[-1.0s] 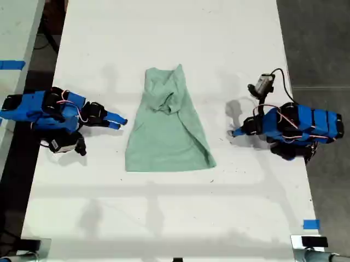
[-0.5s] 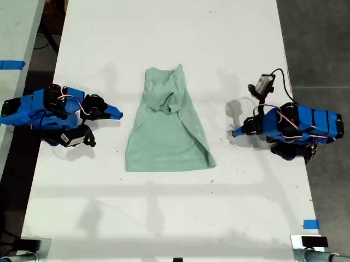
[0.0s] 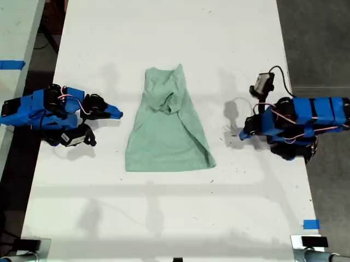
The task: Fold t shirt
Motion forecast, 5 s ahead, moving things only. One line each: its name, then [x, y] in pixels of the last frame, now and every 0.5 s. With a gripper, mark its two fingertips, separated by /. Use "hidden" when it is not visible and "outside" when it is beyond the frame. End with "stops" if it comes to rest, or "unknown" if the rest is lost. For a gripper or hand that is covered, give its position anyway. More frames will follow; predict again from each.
robot's right gripper: [243, 137]/[243, 137] [219, 147]/[206, 149] [217, 149]/[206, 150] [217, 148]/[214, 149] [217, 146]/[216, 146] [198, 148]/[197, 148] [192, 153]/[191, 154] [190, 156]/[174, 164] [202, 145]/[185, 151] [243, 136]/[230, 136] [237, 140]/[231, 140]

